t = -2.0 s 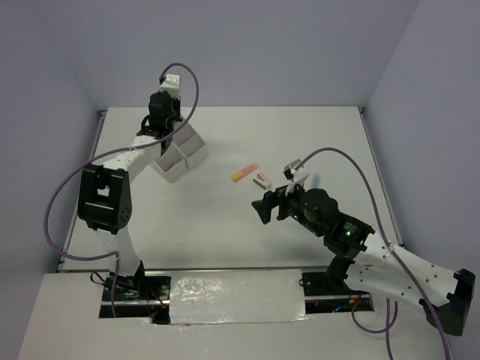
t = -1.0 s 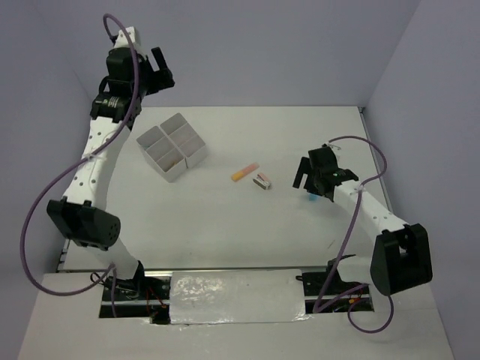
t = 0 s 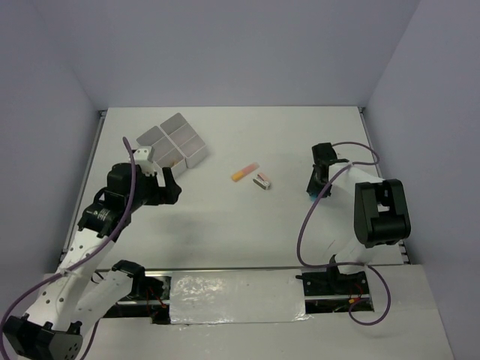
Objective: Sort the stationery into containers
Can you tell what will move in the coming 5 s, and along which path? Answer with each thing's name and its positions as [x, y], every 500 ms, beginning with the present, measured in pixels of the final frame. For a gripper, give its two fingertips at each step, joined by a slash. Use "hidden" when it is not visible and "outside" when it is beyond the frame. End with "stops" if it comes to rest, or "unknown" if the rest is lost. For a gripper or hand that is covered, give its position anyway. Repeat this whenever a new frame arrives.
blue highlighter: [314, 187] [278, 192] [242, 197] [232, 201] [231, 204] [230, 204] [230, 202] [230, 191] [225, 178] [235, 182] [240, 203]
robot's left gripper: [156, 187]/[180, 189] [189, 180]/[205, 175] [221, 180]/[231, 175] [231, 185]/[232, 185] [226, 184]/[226, 184] [222, 185]/[222, 186] [220, 183]/[219, 184] [223, 187]/[223, 189] [223, 187]/[228, 196] [222, 167]/[235, 190] [240, 198]/[245, 220]
robot's right gripper: [312, 194]/[318, 196] [283, 182]/[290, 182] [245, 209]/[250, 205] [238, 211]/[243, 206] [239, 205]/[257, 193] [234, 209]/[239, 203] [234, 211]/[236, 207] [240, 207]/[242, 203] [237, 186]/[239, 183] [250, 192]/[252, 187] [251, 208]/[252, 202]

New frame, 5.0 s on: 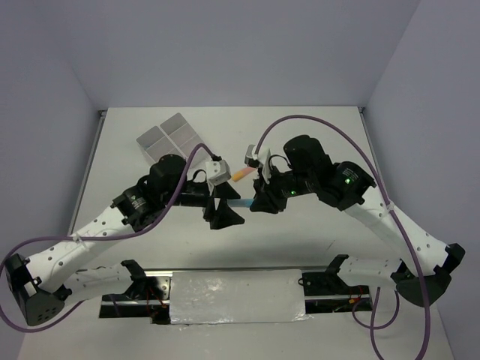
blue highlighter: [240, 203] [240, 212] [241, 216] [242, 219] [242, 220] [240, 204] [232, 179] [227, 171] [225, 169] [222, 174] [220, 184]
robot's left gripper: [241, 198]/[245, 220] [246, 215]/[246, 218] [249, 216]/[249, 219] [245, 219]/[245, 223] [249, 219]/[249, 223] [247, 203]/[248, 207] [235, 174]/[238, 176] [227, 163]/[229, 164] [226, 165]/[228, 165] [224, 171]/[225, 173] [226, 167]/[230, 180]
robot's right gripper: [251, 208]/[252, 202] [251, 219]/[251, 213] [252, 218]/[253, 212] [247, 221]/[248, 216] [239, 219]/[242, 205] [245, 195]/[258, 173] [256, 177]/[275, 169] [226, 193]/[243, 184] [220, 188]/[228, 182] [215, 190]/[219, 185] [216, 197]/[218, 194]

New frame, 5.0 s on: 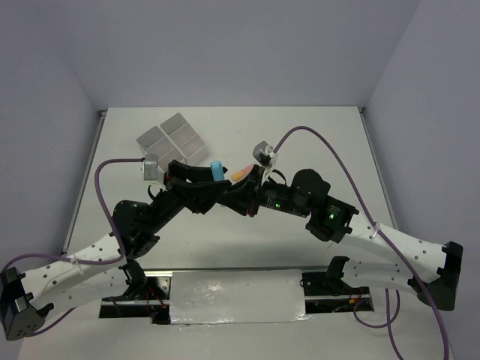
blue highlighter: [220, 184] [229, 199] [236, 207] [234, 197] hidden hidden hidden hidden hidden [179, 141] [179, 141]
robot's left gripper: [226, 168]/[230, 180] [242, 183]/[244, 199] [243, 198]/[244, 205] [226, 163]/[231, 167] [172, 118]/[177, 117] [174, 112]/[180, 111] [179, 116]/[184, 115] [177, 119]/[186, 116] [169, 123]/[190, 116] [145, 161]/[167, 152] [125, 189]/[152, 182]
robot's right gripper: [216, 196]/[218, 193] [226, 213]/[227, 208] [238, 221]/[238, 216] [250, 202]/[269, 179] [273, 191]/[298, 178] [263, 197]/[287, 183] [258, 199]/[281, 183] [256, 198]/[279, 183] [259, 174]/[283, 170] [240, 146]/[262, 155] [244, 156]/[257, 166]

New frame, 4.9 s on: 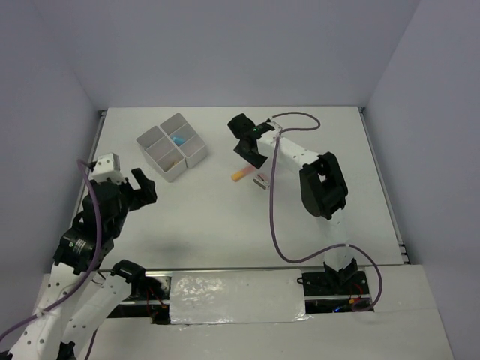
robot's left gripper: [126, 187]/[153, 181] [119, 189]/[146, 183] [119, 189]/[147, 183] [130, 188]/[156, 184] [179, 172]/[194, 166] [220, 175]/[233, 175] [233, 178]/[243, 179] [243, 179]/[246, 180] [241, 182]/[244, 183] [232, 177]/[236, 179] [228, 178]/[232, 180]
robot's right gripper: [244, 155]/[257, 165] [244, 162]/[254, 170] [247, 167]/[251, 170] [247, 168]/[251, 172] [247, 159]/[252, 163] [249, 159]/[254, 163] [252, 158]/[257, 163] [250, 158]/[255, 162] [249, 161]/[254, 165] [244, 159]/[248, 163] [241, 161]/[244, 164]

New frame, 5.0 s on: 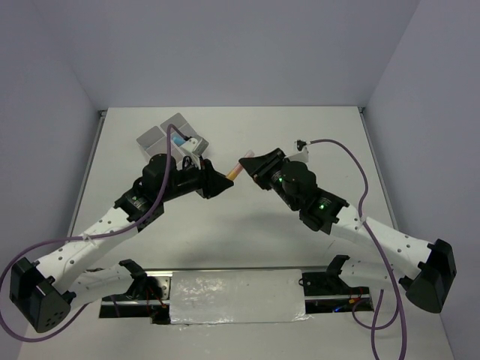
orange highlighter: [239, 167] [237, 168] [235, 165] [218, 140] [183, 123] [181, 135] [181, 137] [182, 139] stops
robot's left gripper: [228, 178]/[232, 180] [226, 178]/[230, 180] [222, 171]/[226, 173] [209, 151]/[214, 152] [181, 125]/[187, 125] [177, 137]/[182, 137] [176, 138]/[181, 137] [177, 139]/[184, 138] [171, 134]/[187, 132] [144, 147]/[168, 145] [150, 186]/[174, 186]
robot's right gripper: [241, 161]/[244, 165] [240, 164]/[243, 167] [239, 166]/[245, 173] [246, 171]/[256, 178] [262, 175]/[274, 181] [266, 179]/[279, 183] [263, 180]/[276, 185] [262, 181]/[275, 185] [261, 181]/[275, 185] [254, 183]/[271, 181] [258, 179]/[273, 173]

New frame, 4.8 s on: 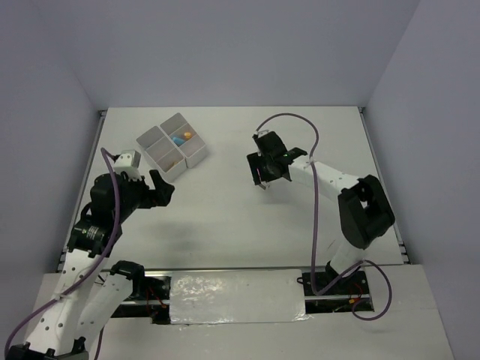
small pink and white stapler: [262, 182] [262, 182] [243, 186] [226, 192] [227, 192] [225, 183] hidden hidden hidden hidden hidden
robot's left gripper: [149, 186]/[173, 186] [153, 185]/[176, 185] [169, 185]/[188, 181] [212, 184]/[226, 181] [221, 186]/[227, 185] [224, 179]/[231, 180] [201, 144]/[209, 148] [201, 130]/[208, 134] [195, 129]/[201, 133] [194, 134]/[200, 138] [193, 135]/[199, 139]
robot's right gripper: [257, 180]/[273, 175] [261, 187]/[269, 183] [256, 192]/[263, 189] [223, 197]/[230, 192] [221, 198]/[229, 193] [217, 200]/[239, 186] [249, 196]/[271, 184] [257, 208]/[277, 195] [254, 211]/[274, 198] stops

